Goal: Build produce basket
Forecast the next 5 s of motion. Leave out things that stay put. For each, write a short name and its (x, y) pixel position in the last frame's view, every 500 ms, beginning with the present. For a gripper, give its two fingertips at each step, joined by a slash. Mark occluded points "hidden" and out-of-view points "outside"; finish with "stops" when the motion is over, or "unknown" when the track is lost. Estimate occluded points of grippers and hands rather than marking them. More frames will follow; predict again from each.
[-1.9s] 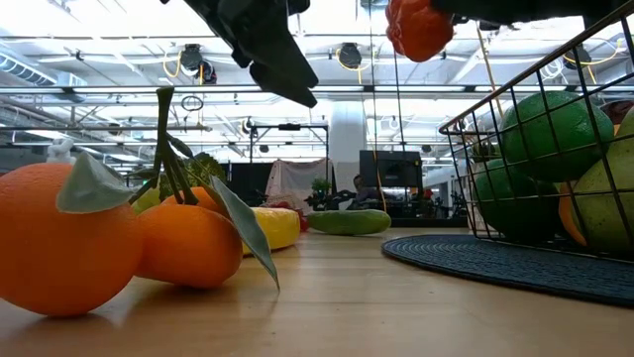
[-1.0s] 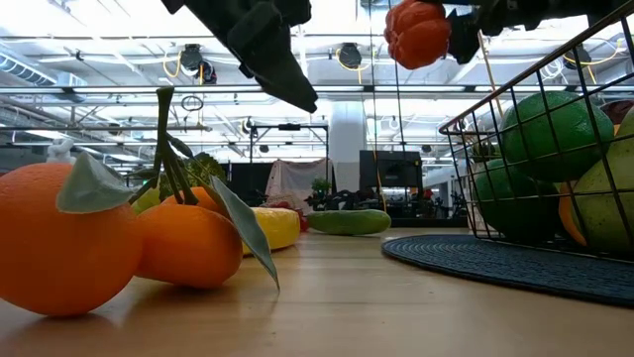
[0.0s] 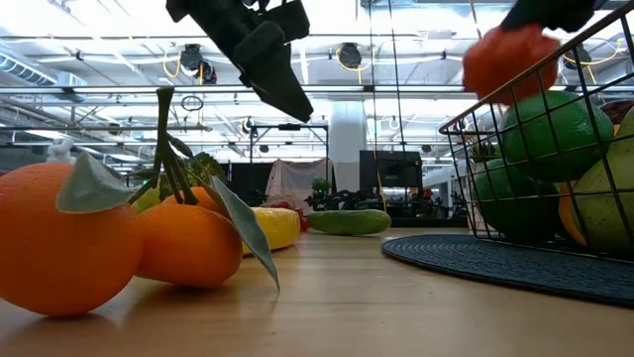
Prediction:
red bell pepper: (511, 65) (508, 131) stops
green cucumber: (348, 222) (348, 222) (348, 222) (348, 222) (348, 222) (344, 220) (337, 209) (330, 160) (316, 86) (303, 12) (305, 6)
robot's left gripper: (308, 119)/(310, 112) (319, 109)/(322, 104) (329, 145)/(322, 156) (342, 184)/(327, 208) (346, 202)/(332, 227) (332, 212)/(321, 230) (327, 211)/(320, 224) (335, 134)/(331, 146) (311, 27)/(318, 22) (308, 8)/outside outside
robot's right gripper: (501, 21)/(478, 68) (511, 72)/(493, 107) (482, 21)/(458, 64) (483, 20)/(457, 61) (482, 20)/(456, 59) (479, 13)/(451, 52) (478, 8)/(448, 47) (473, 10)/(445, 45) outside/(438, 32) outside/(436, 26) outside/(436, 26)

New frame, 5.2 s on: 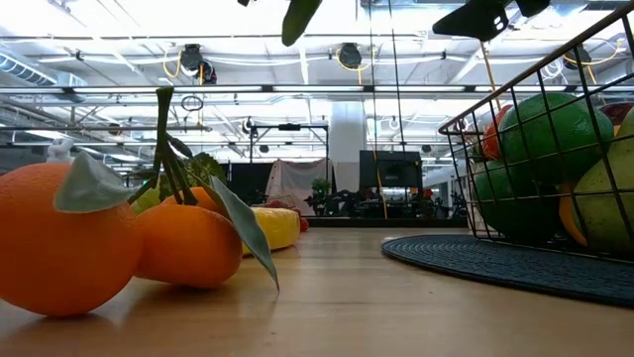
green cucumber: (305, 4) (305, 2) (305, 2) (305, 2) (323, 11) (334, 13) (345, 11) (355, 10) (362, 12) hidden hidden
robot's left gripper: outside outside outside outside (332, 2)/outside (344, 4)/outside outside outside outside (309, 9)/outside (299, 11)/outside
robot's right gripper: outside/(436, 26) outside/(436, 26) outside/(434, 20) outside/(410, 1) outside outside outside outside outside outside outside

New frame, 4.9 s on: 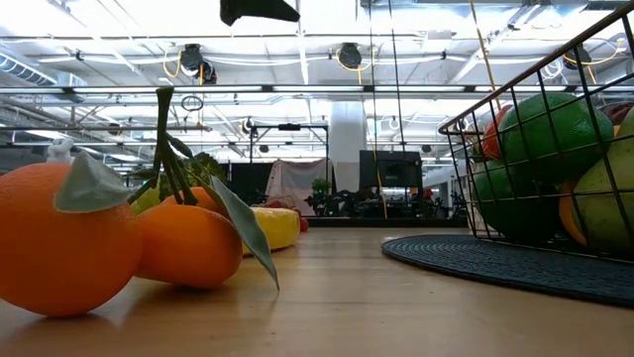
green cucumber: hidden hidden (611, 18) (597, 68) (596, 88) stops
yellow banana: (254, 230) (254, 230) (254, 230) (254, 230) (254, 230) (254, 230) (254, 230) (254, 230) (254, 230) (253, 229) (276, 183)
robot's left gripper: (300, 17)/outside (308, 6)/outside outside outside outside outside (325, 57)/(345, 30) (306, 133)/(338, 114) (256, 200)/(296, 188) (252, 248)/(296, 240) (276, 219)/(296, 214)
robot's right gripper: outside outside outside outside/(544, 6) outside (618, 0)/(580, 27) outside outside outside outside outside

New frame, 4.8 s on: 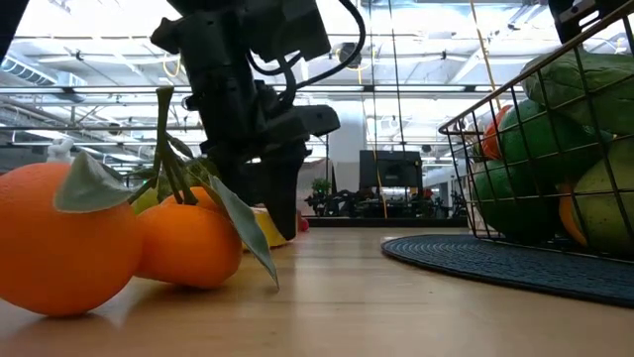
yellow banana: (253, 228) (311, 115) (339, 38) (326, 29) (320, 36) (314, 43) (338, 43) (423, 28) (511, 7) hidden hidden
robot's left gripper: (262, 242)/(291, 237) (319, 142)/(336, 129) (372, 16)/outside (348, 2)/outside (330, 26)/(344, 23) (324, 35)/(338, 34) (319, 19)/outside outside outside stops
robot's right gripper: outside outside outside outside/(407, 3) outside/(346, 2) outside/(335, 16) outside/(337, 10) outside outside outside outside

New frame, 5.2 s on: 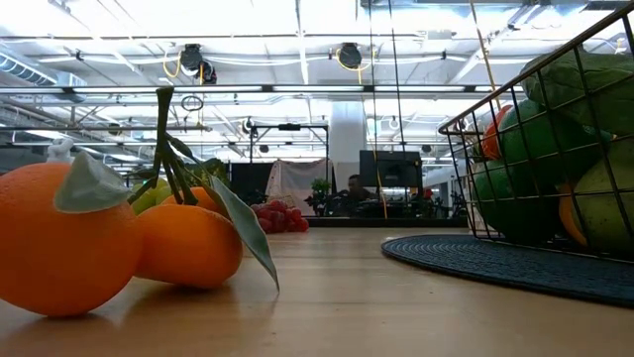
yellow banana: hidden hidden hidden hidden hidden hidden (565, 65) (541, 85) (523, 100) stops
robot's left gripper: outside outside outside outside outside outside outside outside (290, 24)/outside (241, 42)/outside (198, 123)/(165, 80)
robot's right gripper: outside outside outside outside outside outside outside/(591, 37) outside/(562, 17) outside outside outside

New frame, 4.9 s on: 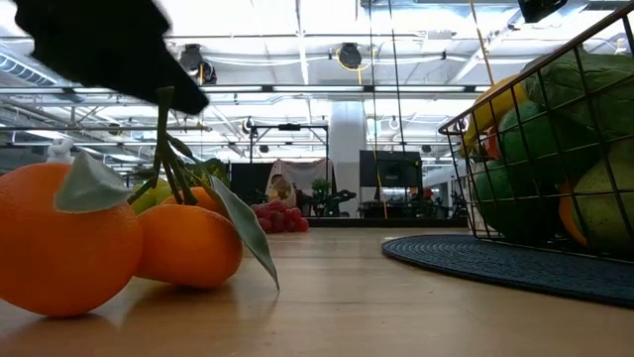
orange cluster with leaves: (129, 226) (131, 226) (278, 87) (347, 40) (396, 16) (426, 5) (444, 4) (461, 2) (459, 3) (481, 10) (475, 5)
robot's left gripper: (203, 109)/(163, 46) (196, 128)/(189, 120) (283, 58)/(283, 57) outside outside outside outside outside outside outside outside

